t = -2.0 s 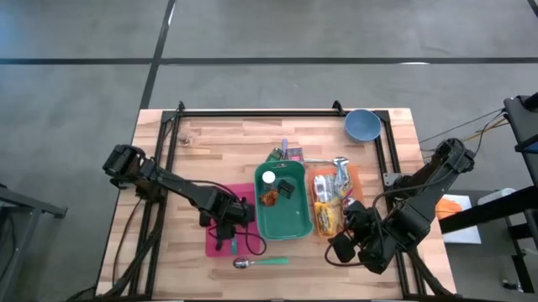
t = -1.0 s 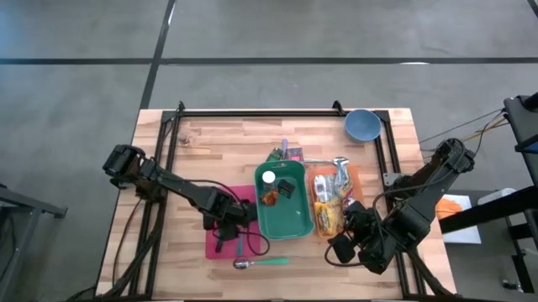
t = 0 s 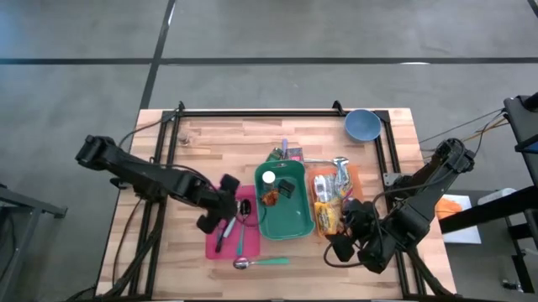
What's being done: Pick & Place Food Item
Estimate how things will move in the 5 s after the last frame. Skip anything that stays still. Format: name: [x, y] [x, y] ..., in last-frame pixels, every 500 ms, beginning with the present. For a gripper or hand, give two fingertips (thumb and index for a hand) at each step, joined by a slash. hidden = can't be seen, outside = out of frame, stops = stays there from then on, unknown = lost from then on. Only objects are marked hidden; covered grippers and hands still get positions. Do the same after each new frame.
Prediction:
robot's left gripper: [236, 201]/[229, 214] [207, 185]/[217, 192] [181, 160]/[195, 161] [170, 138]/[183, 137] [173, 136]/[185, 133] [178, 137]/[186, 128] [182, 144]/[187, 134] [183, 142]/[186, 131] [183, 142]/[184, 131] [182, 145]/[183, 134] [186, 140]/[187, 132]
robot's right gripper: [326, 236]/[340, 220] [327, 235]/[337, 214] [326, 234]/[336, 213] [320, 224]/[333, 206] [319, 222]/[332, 205] [319, 224]/[333, 207] [318, 225]/[332, 208] stops

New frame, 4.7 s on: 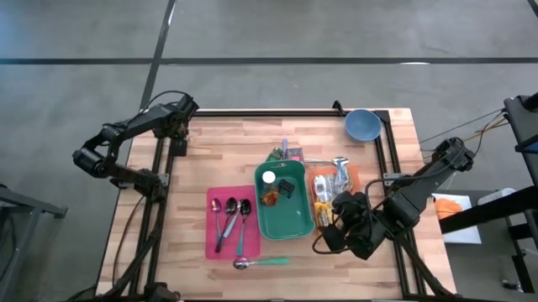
small clear-wrapped food item: [184, 139] [189, 137] [194, 134] [195, 133] [195, 133] [195, 133] [195, 133] [194, 134] [190, 136] [183, 139] [181, 139]
human hand: outside [182, 293]/[172, 291] [184, 290]/[174, 289] [182, 287]/[172, 284] [186, 284]/[175, 283] [185, 287]/[174, 285] [185, 289]/[174, 286] outside [177, 294]/[169, 292] [169, 296]/[161, 294] [163, 291]/[156, 291]
robot's left gripper: [183, 144]/[184, 134] [188, 139]/[189, 131] [192, 143]/[195, 127] [192, 139]/[196, 122] [195, 141]/[199, 124] [195, 140]/[198, 125] [197, 135]/[198, 129] [200, 135]/[201, 134] [196, 140]/[199, 128] [185, 144]/[188, 128] [178, 143]/[177, 126]
robot's right gripper: [318, 228]/[332, 212] [318, 228]/[332, 212] [318, 228]/[331, 212] [315, 230]/[328, 215] [313, 232]/[326, 217] [312, 233]/[325, 218] [311, 233]/[324, 219] [312, 236]/[324, 221] [311, 239]/[323, 223] [310, 236]/[322, 221] [311, 234]/[323, 219]

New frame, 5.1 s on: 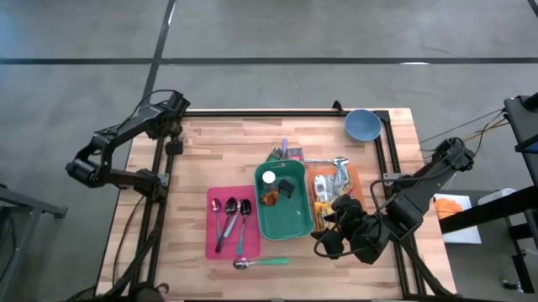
human hand: [162, 289]/[155, 290] [166, 287]/[157, 289] [170, 287]/[160, 289] [172, 291]/[162, 291] [173, 294]/[164, 294] outside outside outside outside outside outside
robot's left gripper: [178, 143]/[178, 126] [180, 145]/[179, 128] [184, 147]/[183, 130] [183, 147]/[182, 133] [187, 142]/[187, 139] [198, 138]/[198, 138] [211, 152]/[212, 152] [188, 141]/[189, 142] [181, 132]/[188, 135] [183, 143]/[193, 140] [188, 147]/[197, 141]
robot's right gripper: [311, 234]/[324, 219] [312, 231]/[326, 217] [314, 228]/[328, 215] [314, 227]/[328, 215] [314, 227]/[328, 215] [313, 229]/[327, 216] [312, 242]/[322, 223] [311, 246]/[320, 227] [310, 246]/[320, 230] [309, 248]/[318, 232] [310, 250]/[318, 231]

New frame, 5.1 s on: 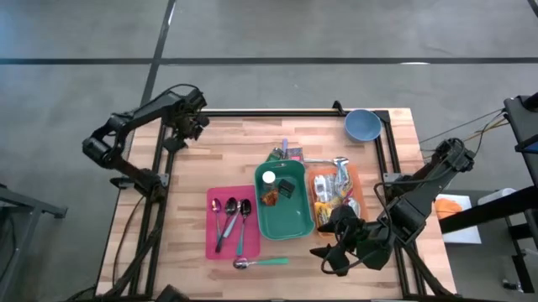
human hand: outside outside outside outside [166, 299]/[158, 296] [164, 299]/[157, 295] [165, 299]/[159, 294] [171, 299]/[163, 294] [177, 299]/[170, 293] [182, 299]/[175, 293] [183, 300]/[175, 294]
robot's left gripper: [187, 148]/[195, 141] [186, 140]/[193, 131] [186, 146]/[193, 138] [187, 148]/[189, 137] [180, 148]/[179, 137] [177, 151]/[175, 138] [183, 151]/[177, 133] stops

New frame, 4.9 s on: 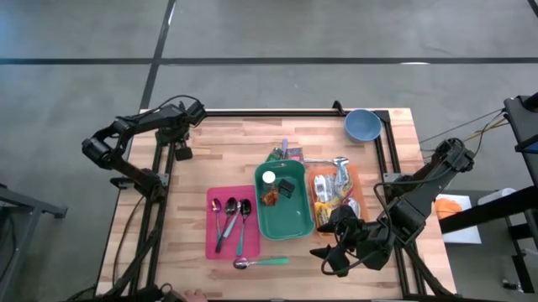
robot's left gripper: [181, 151]/[177, 133] [179, 147]/[178, 138] [181, 147]/[180, 140] [185, 147]/[185, 141] [185, 148]/[185, 142] [186, 151]/[187, 144] [186, 157]/[188, 151] [190, 156]/[191, 150] [191, 162]/[190, 156] [189, 166]/[188, 160] [186, 169]/[186, 161]

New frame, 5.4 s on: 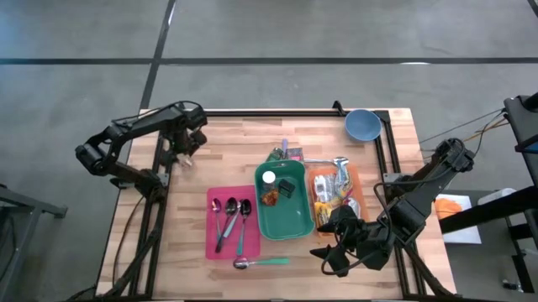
small clear-wrapped food item: [185, 160] [187, 162] [187, 162] [187, 162] [187, 162] [187, 163] [188, 163] [190, 163] [196, 162] hidden hidden
robot's left gripper: [178, 163]/[189, 157] [181, 162]/[194, 158] [181, 158]/[195, 158] [177, 163]/[192, 164] [176, 164]/[195, 168] [180, 162]/[196, 169] [179, 165]/[195, 172] [186, 166]/[194, 169] [196, 165]/[204, 166] [208, 160]/[216, 161] [218, 160]/[224, 161]

